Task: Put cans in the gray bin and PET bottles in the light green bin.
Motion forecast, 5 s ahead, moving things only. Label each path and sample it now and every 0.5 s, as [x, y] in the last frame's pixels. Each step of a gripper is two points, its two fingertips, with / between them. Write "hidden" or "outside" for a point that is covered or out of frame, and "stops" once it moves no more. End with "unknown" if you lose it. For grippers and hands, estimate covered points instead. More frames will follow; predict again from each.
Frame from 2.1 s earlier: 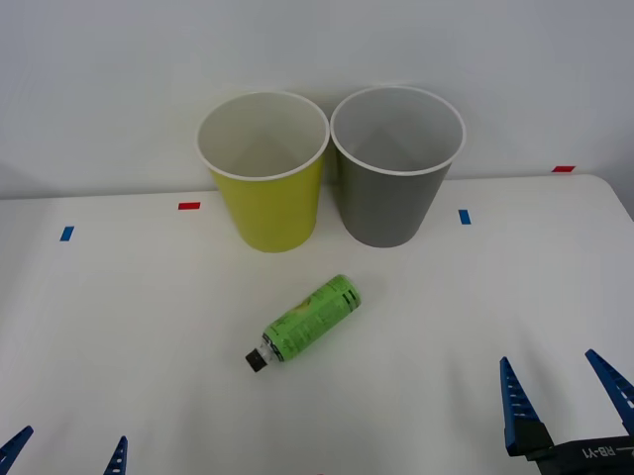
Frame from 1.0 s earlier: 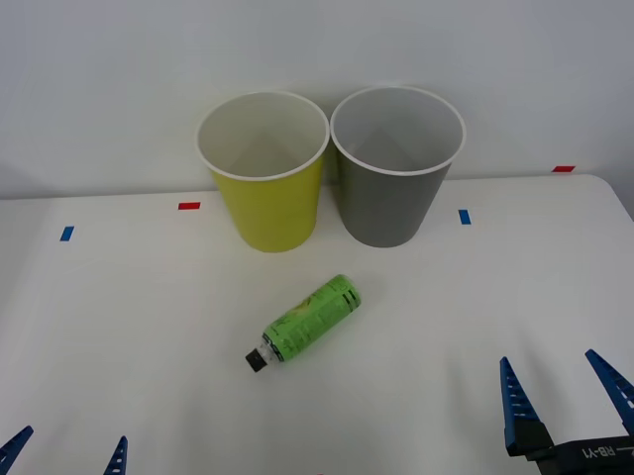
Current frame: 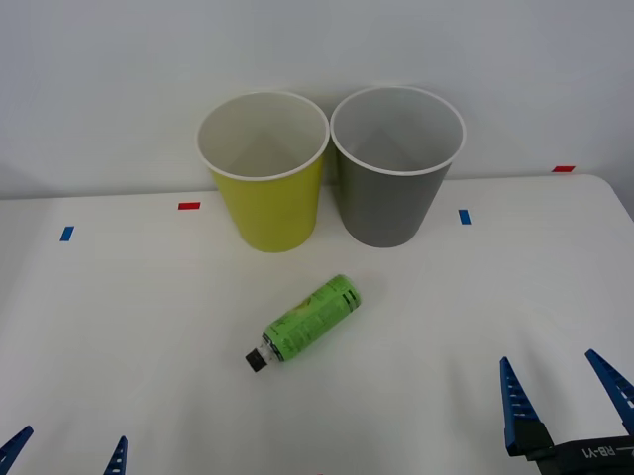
robot's left gripper: [119, 442]/[32, 432] [127, 441]/[44, 427] [179, 421]/[110, 385] [199, 402]/[140, 358] [223, 377]/[171, 329] [227, 368]/[182, 318] [232, 359]/[191, 306] [248, 358]/[208, 304] [253, 353]/[211, 299] [287, 350]/[242, 299] [307, 333]/[263, 285]

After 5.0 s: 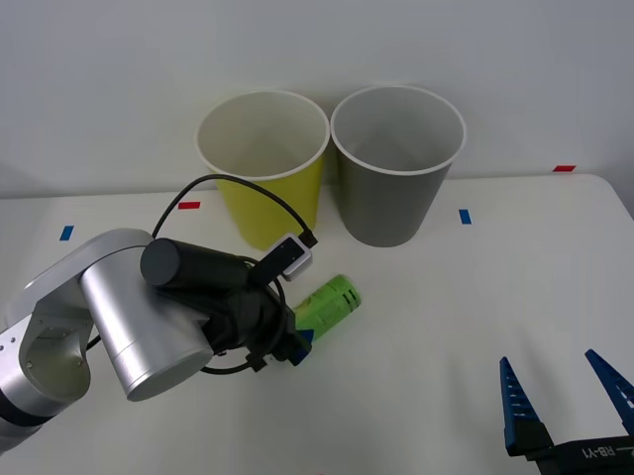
robot's left gripper: [307, 333]/[263, 285] [321, 329]/[278, 283] [323, 329]/[281, 282] [324, 335]/[287, 285] [329, 336]/[294, 287] [336, 333]/[302, 285] [346, 334]/[310, 288] [346, 333]/[309, 288] [343, 329]/[305, 288] [345, 331]/[307, 292] [326, 316]/[316, 305]

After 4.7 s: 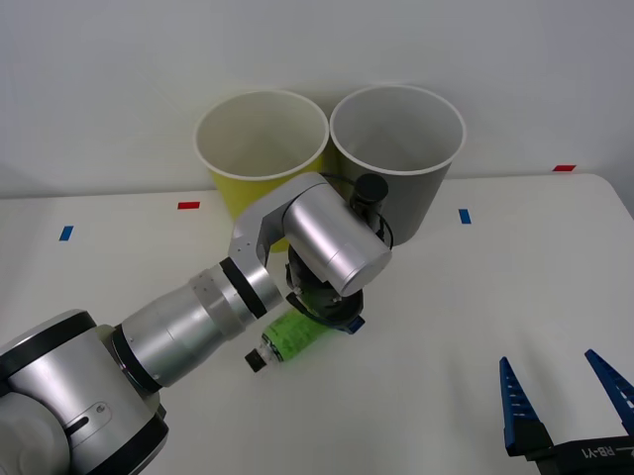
green-labeled PET bottle: [307, 321] [308, 318] [308, 315] [323, 291] [338, 261] [344, 217] [349, 170] [354, 123] [316, 55] [247, 16] [191, 2]
robot's left gripper: [339, 327]/[309, 295] [323, 313]/[319, 308] [330, 308]/[326, 303] [345, 288]/[341, 282] [360, 255]/[355, 249] [371, 225]/[366, 218] [383, 194]/[376, 187] [387, 110]/[378, 102] [352, 25]/[341, 17] outside outside

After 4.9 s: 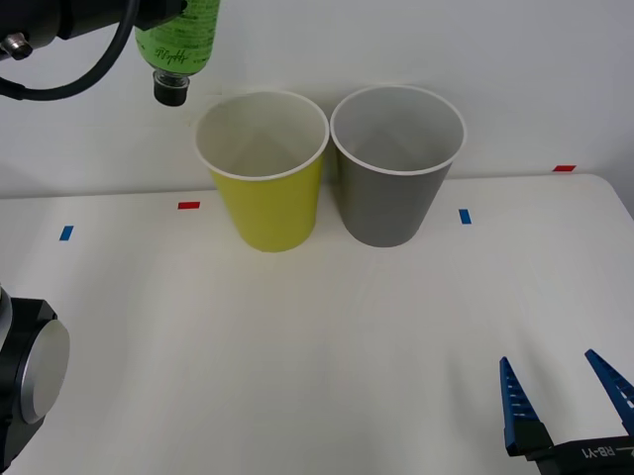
green-labeled PET bottle: [183, 2] [213, 1] [242, 1] [267, 3] [273, 15] [275, 36] [276, 67] [293, 153] [284, 166] [282, 169] [282, 175]
robot's left gripper: outside outside outside outside outside outside outside outside [284, 7]/outside [222, 71]/[141, 53] [177, 124]/[92, 107]

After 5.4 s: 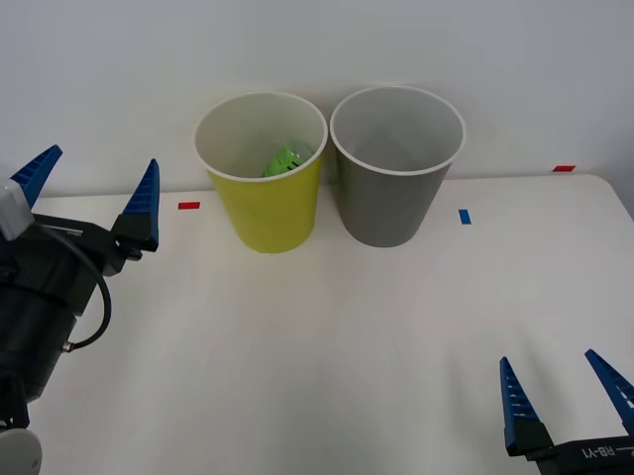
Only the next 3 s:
robot's left gripper: [150, 166]/[61, 153] [128, 227]/[34, 221] [132, 290]/[39, 285] [130, 353]/[34, 348] [127, 399]/[28, 399] [127, 404]/[28, 403] [127, 404]/[28, 403]

